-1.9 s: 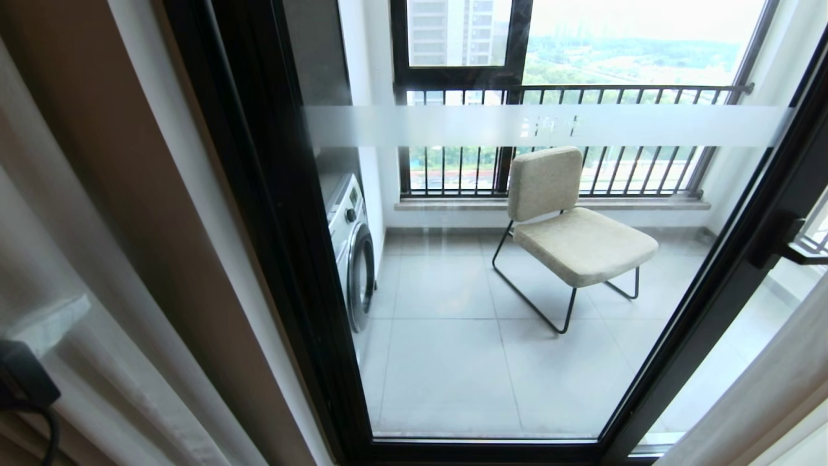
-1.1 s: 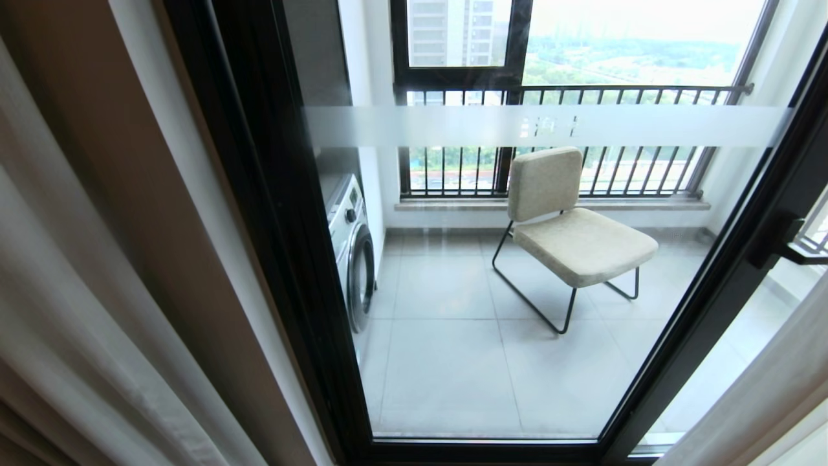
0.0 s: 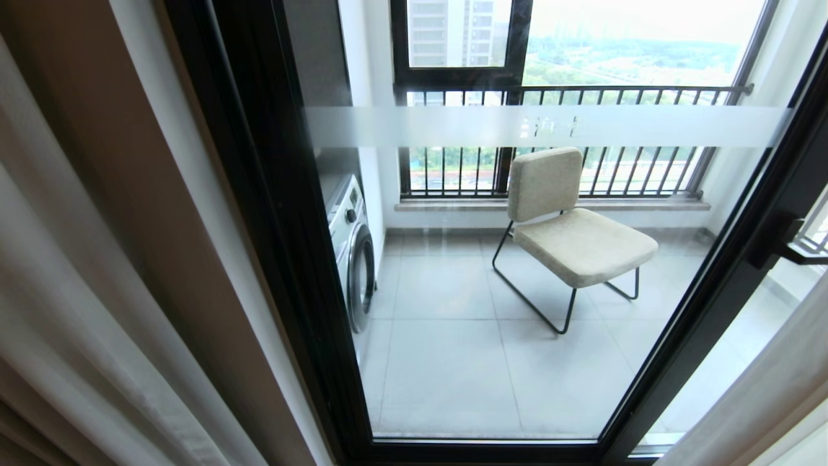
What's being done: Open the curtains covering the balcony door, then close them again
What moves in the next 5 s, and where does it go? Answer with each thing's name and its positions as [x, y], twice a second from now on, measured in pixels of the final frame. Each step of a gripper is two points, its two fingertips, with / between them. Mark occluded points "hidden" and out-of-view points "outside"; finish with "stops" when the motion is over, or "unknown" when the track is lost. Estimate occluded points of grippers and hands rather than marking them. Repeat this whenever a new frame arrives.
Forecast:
beige pleated curtain: [88, 316] [88, 316] [88, 316] [88, 316] [87, 318] [86, 320] [80, 332] [67, 365] [60, 387] [55, 398] [53, 402]
beige pleated curtain: [774, 400] [774, 400] [774, 400] [774, 400] [773, 397] [772, 395] [768, 384] [757, 346] [747, 311] [740, 293] [735, 285]

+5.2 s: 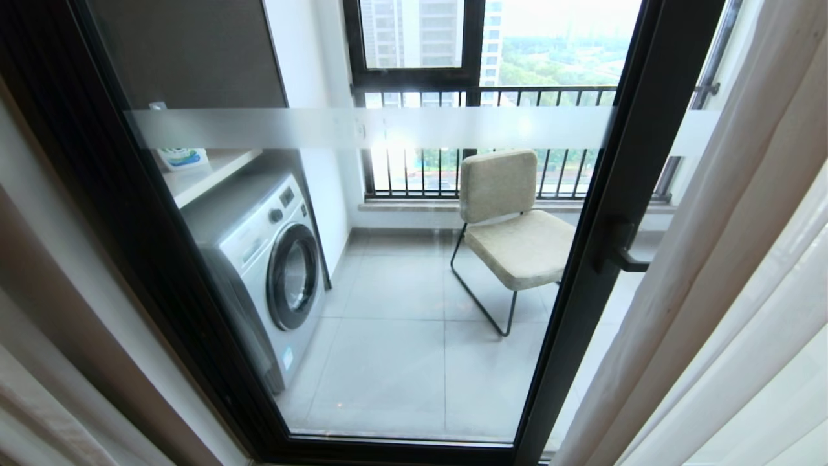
beige pleated curtain: [734, 282] [734, 282] [734, 282] [734, 282] [734, 282] [734, 282] [734, 282] [731, 281] [728, 278] [724, 275] [720, 272]
right gripper: outside outside outside outside outside outside [814, 163]/[819, 154] [788, 123]/[793, 114] [763, 75]/[769, 66] [755, 43]/[761, 33] [748, 15]/[755, 5]

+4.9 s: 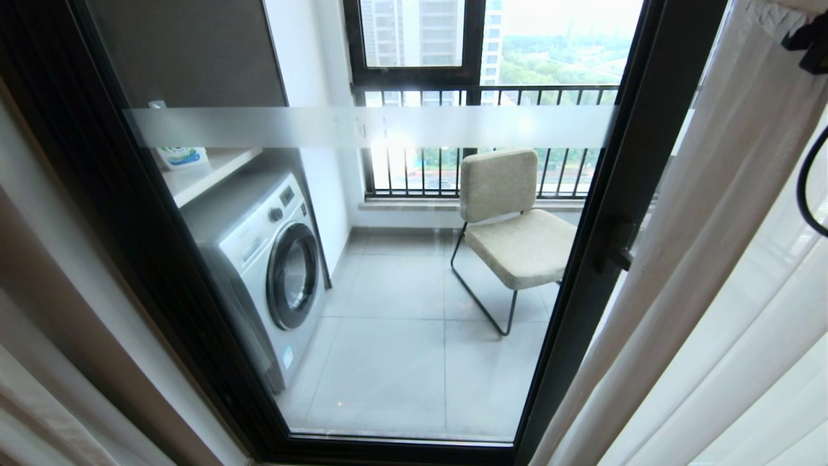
right gripper: [748, 16]/[754, 5] [750, 13]/[756, 4] [752, 10]/[759, 3] [755, 8]/[761, 1] [763, 4]/[770, 0] [765, 3]/[772, 0] [763, 4]/[770, 0] [759, 10]/[766, 2] [757, 14]/[764, 5] [758, 17]/[764, 8] [770, 17]/[777, 8]

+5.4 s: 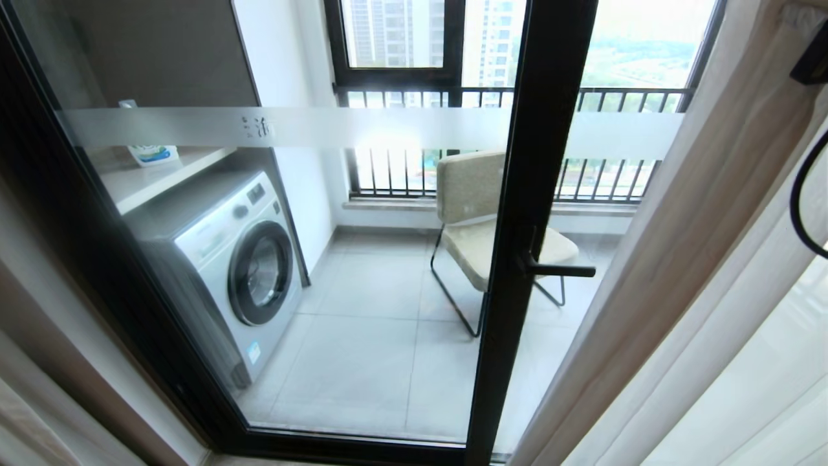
beige pleated curtain: [36, 427] [25, 439] [17, 448] [9, 456] hidden hidden hidden hidden hidden hidden hidden
beige pleated curtain: [715, 274] [720, 275] [725, 278] [733, 283] [737, 292] [742, 300] [744, 300] [748, 306] [752, 321] [756, 341] [763, 361]

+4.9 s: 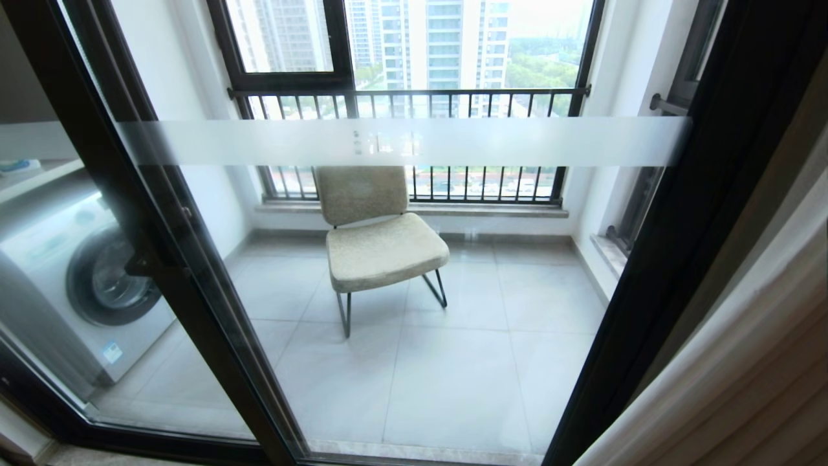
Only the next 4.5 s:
beige pleated curtain: [759, 356] [770, 366] [777, 379] [789, 416] [803, 435] [793, 418] [778, 375] stops

